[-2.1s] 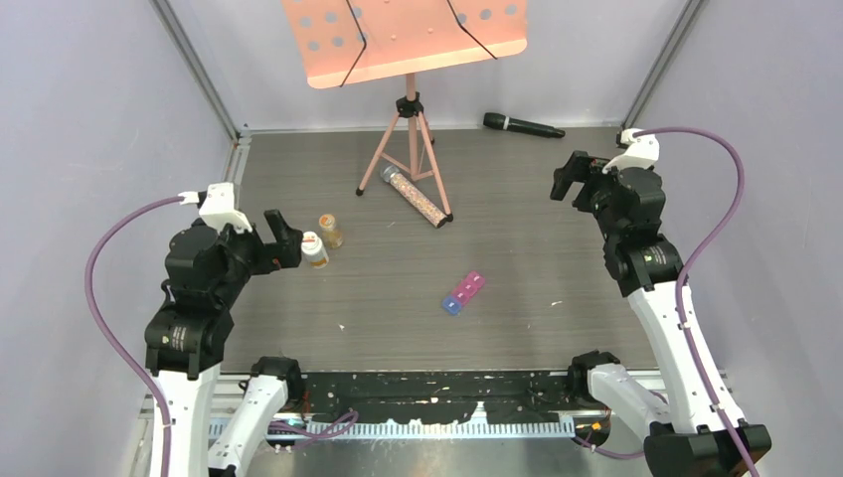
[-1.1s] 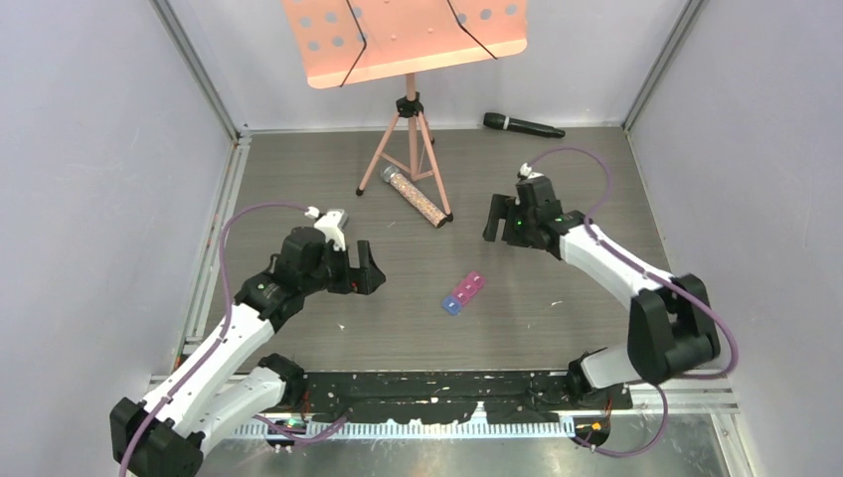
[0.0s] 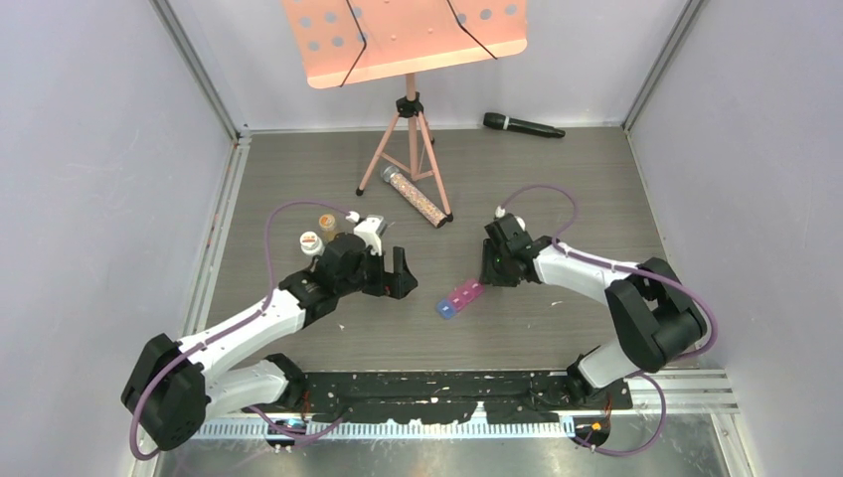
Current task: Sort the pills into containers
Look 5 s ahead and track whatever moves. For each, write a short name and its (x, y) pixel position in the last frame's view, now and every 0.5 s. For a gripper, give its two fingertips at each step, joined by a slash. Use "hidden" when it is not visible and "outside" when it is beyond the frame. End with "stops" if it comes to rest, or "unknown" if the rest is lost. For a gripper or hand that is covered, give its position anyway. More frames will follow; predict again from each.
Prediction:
pink and blue pill organizer: (460, 298) (453, 304) (453, 304) (453, 304) (453, 304) (453, 306) (443, 278) (433, 268) (424, 261) (412, 252) (401, 241)
robot's left gripper: (386, 275)/(416, 281) (377, 278)/(407, 283) (367, 260)/(400, 263) (361, 259)/(394, 263) (356, 264)/(388, 267) (355, 268)/(388, 269) (364, 270)/(397, 273) (391, 257)/(421, 262) (415, 261)/(431, 261) (412, 258)/(415, 257) (398, 246)/(402, 244)
robot's right gripper: (481, 281)/(493, 282) (476, 279)/(511, 285) (441, 272)/(476, 287) (443, 290)/(475, 308) (447, 292)/(473, 307) (452, 290)/(468, 299) (438, 265)/(456, 267) (421, 251)/(437, 251) (413, 246)/(428, 247) (398, 241)/(427, 246) (411, 247)/(432, 245)

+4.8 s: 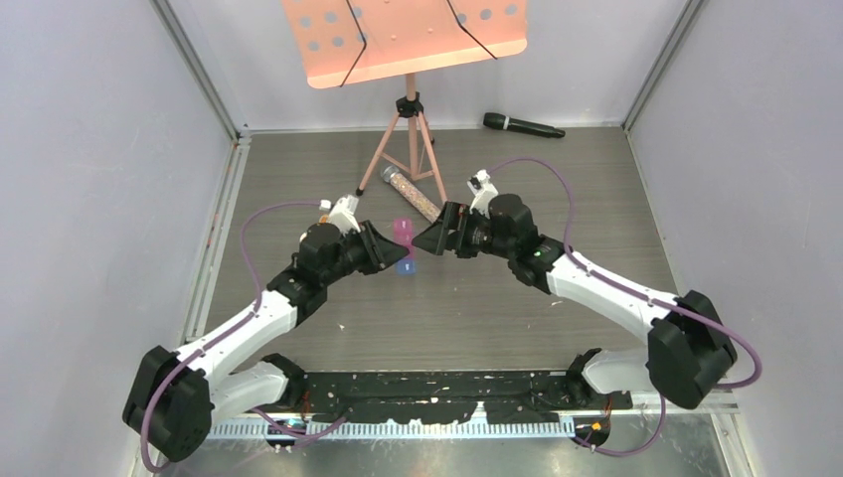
pink and blue pill organizer: (404, 246) (394, 229) (395, 241) (393, 248) (392, 248) (394, 248) (397, 248) (398, 247) (419, 256) (440, 280) (457, 299)
robot's left gripper: (401, 250)/(406, 249) (394, 234)/(398, 233) (392, 243)/(397, 244) (389, 252)/(394, 252) (389, 251)/(394, 252) (390, 251)/(395, 251) (392, 252)/(397, 253) (394, 250)/(400, 251) (361, 244)/(393, 245) (346, 249)/(382, 249) (324, 241)/(363, 237)
robot's right gripper: (413, 242)/(437, 244) (406, 253)/(420, 250) (389, 234)/(416, 229) (390, 235)/(420, 235) (422, 238)/(439, 239) (437, 239)/(466, 242) (421, 242)/(434, 238) (415, 242)/(416, 242) (438, 252)/(440, 252) (462, 284)/(467, 284) (457, 258)/(483, 253)

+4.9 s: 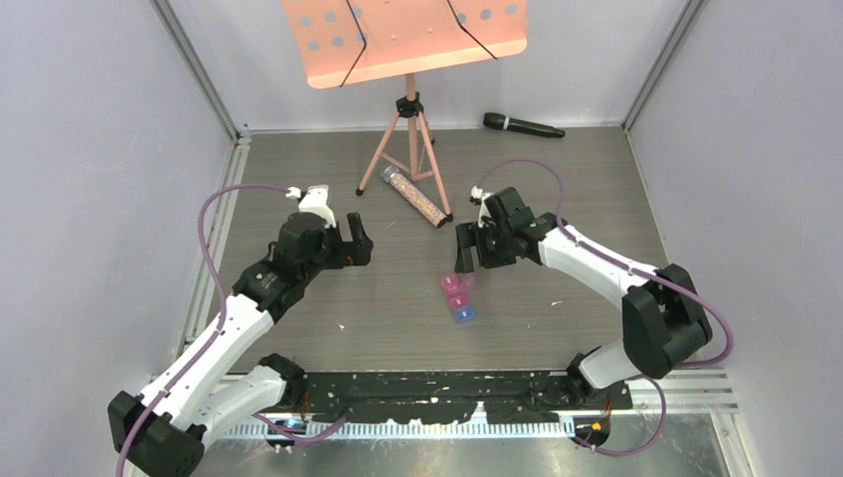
white pill bottle with orange label: hidden (314, 249) (314, 249) (314, 249) hidden hidden hidden hidden hidden (410, 281) (415, 278)
robot's left gripper: (332, 244)/(370, 242) (286, 251)/(327, 238) (231, 272)/(271, 247) (224, 275)/(264, 250) (227, 275)/(268, 250) (263, 266)/(303, 248) (311, 268)/(346, 259) (323, 271)/(356, 264) (331, 275)/(364, 271) (331, 277)/(364, 273) (350, 271)/(381, 274)
robot's right gripper: (457, 270)/(484, 264) (383, 248)/(413, 233) (316, 263)/(345, 242) (299, 266)/(325, 248) (299, 260)/(316, 248) (360, 275)/(378, 262) (396, 285)/(424, 273) (395, 293)/(426, 271) (399, 291)/(419, 263) (397, 288)/(410, 258) (404, 283)/(414, 265)

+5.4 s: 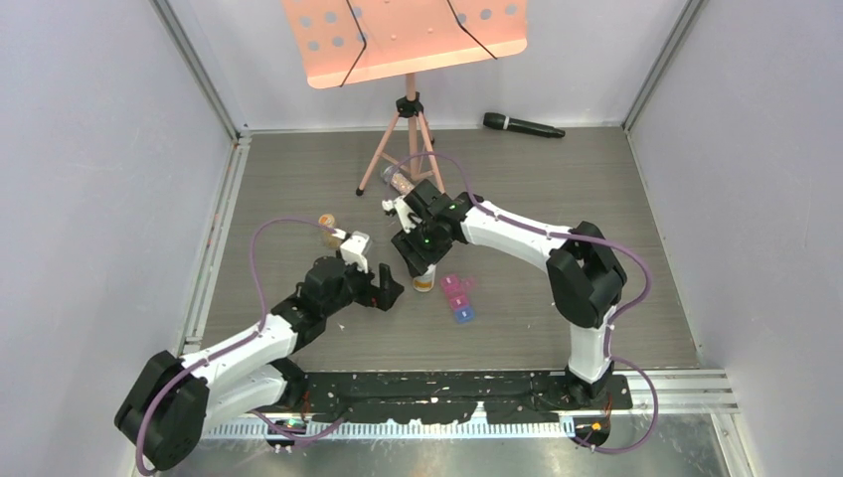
white pill bottle with orange label: (423, 274) (417, 266) (411, 264) (408, 263) (406, 263) (404, 263) (404, 264) (404, 265) (402, 263) (404, 262) (409, 268)
robot's left gripper: (375, 274)/(402, 286) (403, 263)/(423, 289) (409, 255)/(424, 277) (407, 256)/(419, 272) (406, 254)/(417, 271) (403, 253)/(415, 272) (402, 258)/(413, 277) (403, 259)/(414, 278) (403, 258)/(415, 277) (399, 249)/(415, 273) (413, 266)/(422, 290)
robot's right gripper: (413, 274)/(427, 261) (403, 256)/(419, 247) (401, 261)/(417, 253) (398, 262)/(418, 250) (408, 253)/(421, 244) (409, 253)/(420, 246) (411, 250)/(428, 236) (413, 257)/(429, 234) (398, 267)/(409, 250) (398, 264)/(406, 248) (413, 282)/(415, 262)

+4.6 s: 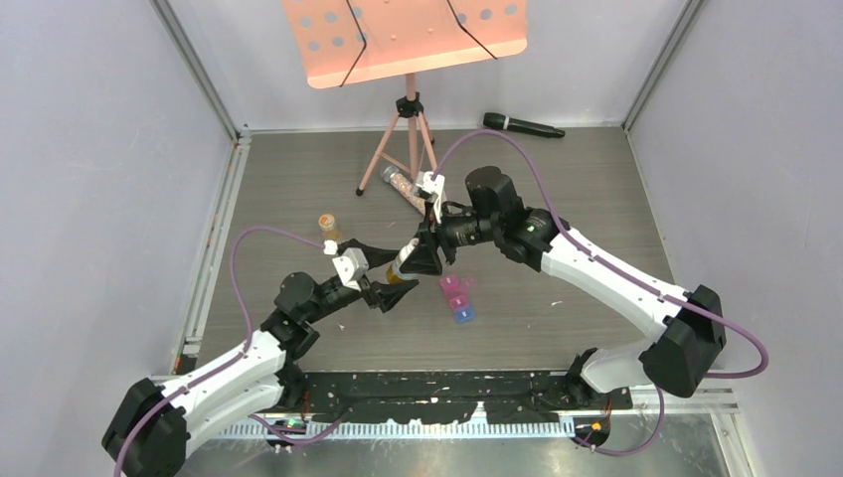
white pill bottle with orange label: (404, 262) (411, 270) (414, 275) (415, 275) (416, 280) (418, 285) (418, 283) (421, 278) (430, 276) (438, 276) hidden
robot's left gripper: (402, 252)/(417, 278) (416, 270)/(424, 296) (419, 275)/(426, 301) (420, 276)/(426, 296) (421, 278)/(425, 300) (420, 283)/(423, 306) (420, 281)/(423, 304) (418, 279)/(424, 299) (419, 280)/(428, 297) (419, 283)/(430, 301) (419, 288)/(428, 306)
robot's right gripper: (401, 268)/(406, 250) (413, 283)/(414, 264) (410, 282)/(413, 262) (411, 281)/(413, 261) (429, 269)/(436, 239) (432, 255)/(440, 234) (425, 254)/(433, 242) (436, 226)/(452, 215) (470, 226)/(493, 219) (498, 232)/(522, 230) (508, 237)/(532, 237)

